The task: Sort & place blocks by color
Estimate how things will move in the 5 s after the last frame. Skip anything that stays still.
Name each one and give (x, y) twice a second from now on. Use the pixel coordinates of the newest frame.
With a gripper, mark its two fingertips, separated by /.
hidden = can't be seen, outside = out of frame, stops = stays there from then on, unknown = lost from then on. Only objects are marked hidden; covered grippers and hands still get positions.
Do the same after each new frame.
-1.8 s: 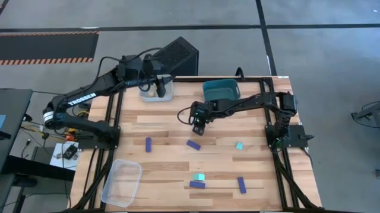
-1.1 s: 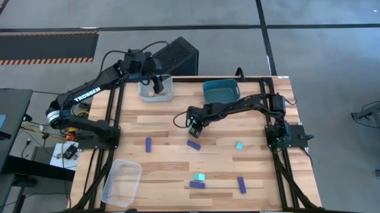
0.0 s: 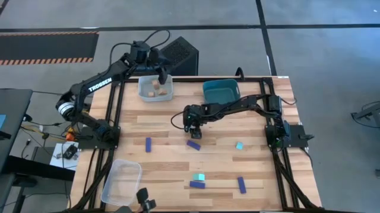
robot's left gripper: (172, 64)/(175, 69) (179, 53)/(182, 58) (177, 40)/(180, 47) (177, 50)/(179, 55) (179, 53)/(182, 59) (183, 69)/(187, 76) (181, 112)/(183, 115) (164, 143)/(165, 147) (165, 145)/(166, 148) (169, 140)/(171, 144) (154, 140)/(160, 148)
robot's right gripper: (188, 131)/(188, 121) (184, 133)/(185, 123) (190, 126)/(191, 122) (205, 102)/(207, 98) (220, 93)/(224, 90) (221, 96)/(228, 91) (219, 115)/(226, 110) (223, 153)/(230, 149) (229, 166)/(235, 163) (227, 150)/(234, 146) (239, 150)/(245, 145)

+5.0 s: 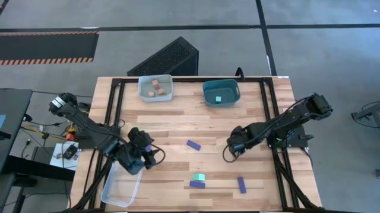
teal cube: hidden hidden hidden hidden (206, 91) (202, 83) (197, 74) stops
robot's left gripper: (154, 140)/(160, 148) (153, 140)/(159, 148) (153, 141)/(159, 150) (183, 119)/(187, 130) (196, 87)/(198, 99) (197, 76)/(200, 88) (193, 67)/(196, 79) (193, 66)/(197, 77) (193, 67)/(197, 78) stops
robot's right gripper: (239, 150)/(245, 145) (237, 145)/(245, 146) (230, 147)/(234, 147) (212, 125)/(215, 122) (210, 94)/(210, 93) (201, 78)/(200, 79) (196, 73)/(196, 74) (196, 70)/(196, 71) (194, 72)/(194, 73) stops

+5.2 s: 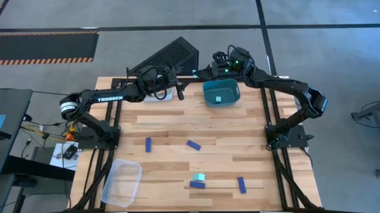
teal cube: (195, 73) (195, 76) (195, 75) (200, 77) (209, 88) (211, 99) stops
robot's left gripper: (193, 68)/(196, 77) (195, 72)/(197, 82) (197, 74)/(199, 80) (197, 71)/(199, 77) (213, 86)/(215, 91) (209, 83)/(213, 88) (203, 83)/(206, 88) (193, 115)/(195, 121) (189, 131)/(190, 139) (176, 141)/(178, 149) (176, 146)/(177, 154)
robot's right gripper: (194, 73)/(194, 74) (194, 75)/(194, 76) (194, 76)/(194, 77) (212, 66)/(215, 67) (219, 69)/(223, 69) (223, 83)/(229, 82) (226, 107)/(231, 105) (215, 142)/(216, 135) (205, 164)/(204, 156) (202, 178)/(202, 170) (201, 182)/(203, 173)

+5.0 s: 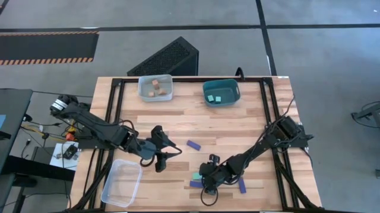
teal wedge block: (198, 176) (197, 175) (196, 174) (194, 173) (192, 165) (191, 155) (192, 134) (189, 119) (188, 107) (187, 95) (200, 83)
robot's left gripper: (176, 146)/(177, 154) (177, 151)/(178, 159) (177, 152)/(178, 159) (177, 151)/(178, 159) (177, 153)/(177, 161) (179, 140)/(181, 147) (184, 127)/(189, 135) (190, 116)/(194, 123) (194, 107)/(195, 110) (193, 98)/(194, 99) (204, 85)/(206, 86)
robot's right gripper: (201, 182)/(203, 173) (201, 179)/(202, 171) (197, 180)/(197, 171) (194, 180)/(194, 170) (192, 173)/(192, 169) (192, 159)/(193, 154) (193, 135)/(194, 130) (188, 122)/(189, 117) (190, 112)/(191, 106) (193, 101)/(195, 92) (217, 77)/(224, 71)

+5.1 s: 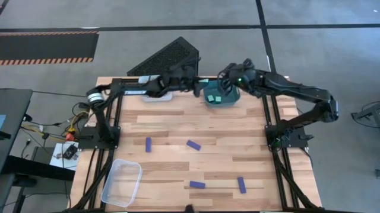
teal wedge block: (203, 81) (216, 82) (214, 100) stops
purple rectangular block: (194, 145) (194, 145) (194, 145) (194, 145) hidden hidden hidden (167, 127) (166, 122) (166, 119) (155, 130)
robot's left gripper: (207, 82)/(208, 84) (221, 81)/(222, 83) (215, 84)/(218, 88) (204, 73)/(206, 78) (180, 103)/(181, 109) (158, 121)/(159, 128) (145, 117)/(146, 124) (150, 125)/(151, 128) (154, 121)/(155, 123) (162, 118)/(163, 119) (168, 121)/(168, 122)
robot's right gripper: (221, 75)/(228, 69) (229, 73)/(235, 68) (231, 84)/(238, 79) (223, 108)/(227, 104) (205, 139)/(206, 131) (192, 149)/(195, 140) (189, 143)/(190, 141) (172, 136)/(173, 133) (165, 126)/(166, 123) (166, 121)/(166, 117) (167, 122)/(167, 119)

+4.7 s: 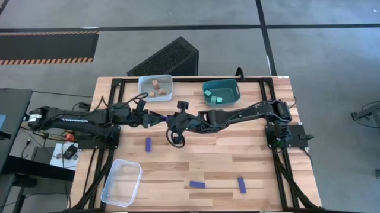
purple rectangular block: (166, 119) (149, 138) (132, 156) (119, 171) (122, 172) (125, 173) stops
purple rectangular block: (242, 185) (242, 185) (242, 185) (242, 185) hidden hidden hidden hidden hidden hidden (172, 132)
robot's left gripper: (165, 117)/(166, 118) (167, 122)/(167, 122) (130, 153)/(129, 153) (115, 172)/(115, 174) (122, 165)/(121, 171) (140, 145)/(140, 150) (154, 140)/(154, 146) (156, 141)/(157, 147) (158, 141)/(159, 147) (166, 133)/(167, 139) (170, 132)/(169, 138)
robot's right gripper: (167, 122)/(167, 118) (167, 123)/(167, 117) (172, 120)/(175, 111) (177, 126)/(180, 119) (202, 150)/(206, 143) (229, 171)/(235, 166) (234, 185)/(243, 182) (236, 186)/(244, 184) (232, 182)/(236, 181) (184, 149)/(186, 148) (170, 129)/(170, 127)

